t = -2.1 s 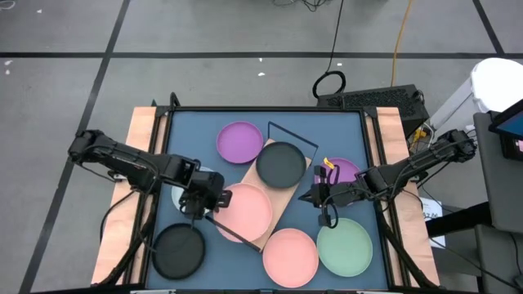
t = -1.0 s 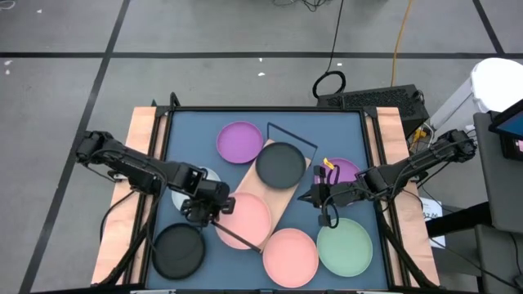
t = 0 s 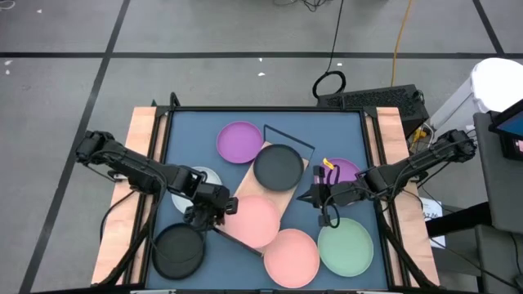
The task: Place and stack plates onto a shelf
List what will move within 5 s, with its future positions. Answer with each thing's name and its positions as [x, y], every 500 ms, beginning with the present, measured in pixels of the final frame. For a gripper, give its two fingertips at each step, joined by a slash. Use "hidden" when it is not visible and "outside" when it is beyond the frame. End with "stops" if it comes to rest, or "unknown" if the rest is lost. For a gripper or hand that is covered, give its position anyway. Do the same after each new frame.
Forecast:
robot's left gripper: [223, 224]/[219, 225] [229, 220]/[220, 222] [230, 217]/[221, 221] [240, 210]/[233, 217] [242, 198]/[237, 208] [237, 195]/[233, 205] [232, 205]/[227, 216] [224, 207]/[220, 217] [224, 204]/[220, 213] [224, 207]/[220, 216] [227, 208]/[224, 217]
robot's right gripper: [296, 198]/[296, 198] [296, 198]/[296, 198] [296, 199]/[296, 199] [293, 218]/[293, 218] [285, 232]/[285, 232] [277, 240]/[277, 240] [275, 237]/[275, 237] [276, 237]/[276, 237] [287, 242]/[287, 242] stops

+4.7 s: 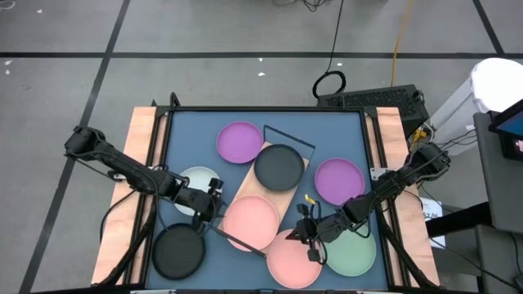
robot's left gripper: [228, 207]/[224, 216] [226, 210]/[222, 219] [229, 207]/[226, 216] [225, 206]/[222, 215] [224, 207]/[220, 216] [228, 206]/[225, 215] [228, 203]/[225, 212] [227, 200]/[225, 209] [228, 192]/[226, 202] stops
robot's right gripper: [285, 238]/[285, 238] [283, 242]/[283, 242] [275, 239]/[275, 239] [274, 238]/[274, 238] [274, 236]/[274, 236] [274, 235]/[274, 235] [278, 233]/[278, 232] [292, 232]/[292, 232] [313, 243]/[313, 243] [318, 263]/[318, 259] [318, 271]/[317, 265]

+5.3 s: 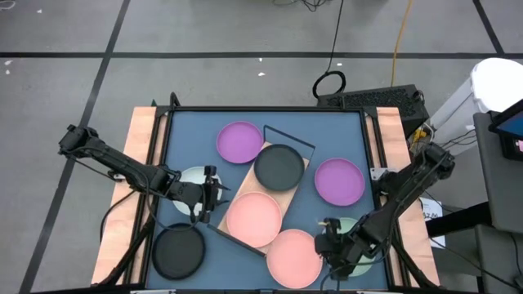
black plate: [178, 251] [178, 251] [178, 251] [178, 251] [178, 251] [178, 251] [177, 252] [184, 263] [189, 269] [210, 261] [234, 225]
robot's left gripper: [231, 191]/[229, 201] [230, 187]/[229, 197] [201, 209]/[199, 219] [182, 219]/[182, 226] [172, 219]/[173, 226] [177, 221]/[178, 227] [179, 224]/[181, 230] [183, 234]/[183, 234] [194, 244]/[194, 244] [214, 221]/[214, 222] [239, 161]/[239, 161]
robot's right gripper: [320, 258]/[320, 252] [315, 228]/[316, 222] [311, 220]/[311, 214] [308, 214]/[308, 208] [308, 215]/[308, 209] [308, 216]/[309, 210] [305, 224]/[305, 218] [305, 224]/[305, 218] [305, 224]/[305, 218] [308, 222]/[308, 216] [313, 225]/[312, 219]

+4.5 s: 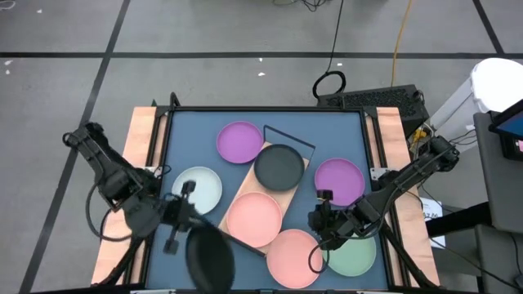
black plate: [210, 261] [234, 225] [258, 189] [276, 166] stops
robot's left gripper: [214, 221]/[214, 222] [239, 161]/[239, 161] [248, 138]/[248, 139] [257, 142]/[257, 142] [256, 143]/[256, 143] [257, 144]/[258, 145] [260, 143]/[263, 152] [246, 139]/[251, 151] [226, 142]/[231, 154] [223, 146]/[228, 158] [222, 147]/[227, 159]
robot's right gripper: [308, 222]/[308, 216] [313, 225]/[312, 219] [313, 219]/[313, 213] [294, 203]/[294, 198] [291, 190]/[290, 186] [290, 185]/[289, 185] [289, 186]/[289, 186] [288, 191]/[288, 191] [285, 197]/[285, 197] [281, 185]/[281, 185] [279, 182]/[279, 182]

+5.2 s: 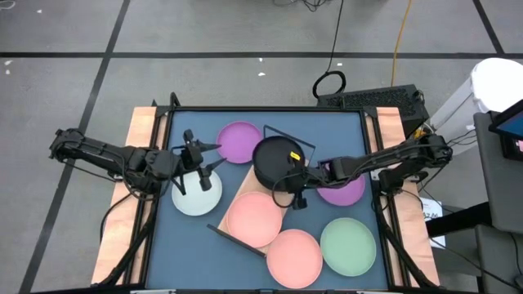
robot's left gripper: [222, 146]/[227, 158] [222, 146]/[227, 158] [222, 146]/[227, 158] [222, 146]/[227, 158] [222, 146]/[227, 158] [222, 146]/[227, 158] [222, 147]/[227, 159] [222, 147]/[227, 159] [223, 147]/[227, 160] [224, 149]/[228, 161] [230, 161]/[233, 173]
robot's right gripper: [279, 182]/[279, 182] [282, 184]/[282, 183] [282, 184]/[282, 184] [283, 189]/[282, 184] [279, 181]/[280, 179] [279, 181]/[279, 181] [281, 180]/[281, 180] [281, 183]/[281, 183] [280, 185]/[280, 185] [274, 185]/[274, 185] [279, 196]/[279, 196]

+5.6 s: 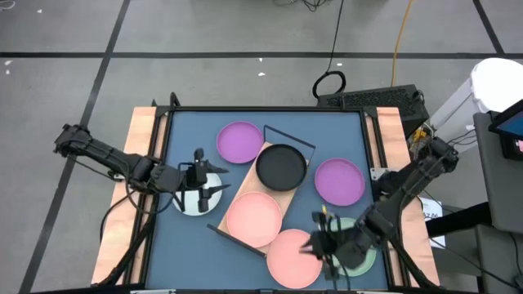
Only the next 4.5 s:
pink plate: [294, 259] [294, 259] [294, 259] [296, 258] [298, 254] [300, 243] [302, 233] [285, 223] [279, 210] [280, 194]
robot's left gripper: [229, 172]/[231, 185] [229, 176]/[230, 189] [229, 176]/[230, 189] [229, 176]/[230, 189] [229, 176]/[230, 189] [229, 176]/[230, 189] [237, 186]/[236, 200] [245, 213]/[243, 222] [246, 208]/[245, 217] [250, 178]/[252, 185]
robot's right gripper: [299, 250]/[298, 248] [308, 283]/[306, 276] [311, 287]/[309, 280] [313, 286]/[311, 282] [313, 288]/[312, 288] [316, 283]/[316, 283] [316, 264]/[316, 264] [296, 252]/[296, 252] [288, 242]/[288, 242] [283, 224]/[283, 224]

